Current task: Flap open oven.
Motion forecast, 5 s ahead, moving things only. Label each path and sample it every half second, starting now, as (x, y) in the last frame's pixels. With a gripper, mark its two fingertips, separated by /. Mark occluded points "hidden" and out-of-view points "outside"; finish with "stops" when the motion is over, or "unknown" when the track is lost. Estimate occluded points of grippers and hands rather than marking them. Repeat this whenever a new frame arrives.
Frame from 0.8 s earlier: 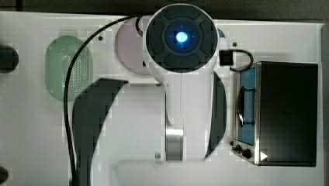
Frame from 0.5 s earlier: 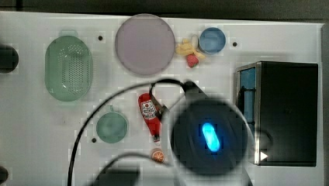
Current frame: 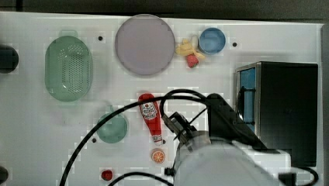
blue oven door with black handle: (247, 106) (247, 106) (247, 106) (247, 106) (247, 106) (247, 106) (247, 106) (247, 106) (246, 106) (234, 105) (223, 105)
gripper: (202, 148)/(183, 125) (192, 137)/(184, 127) (209, 125)/(199, 117) (233, 121)/(224, 117) (252, 113)/(242, 111) (260, 115)/(251, 113) (258, 115)/(249, 113) (254, 113)/(246, 112) (250, 111)/(242, 111) (229, 107)/(221, 107) (209, 106)/(202, 106)

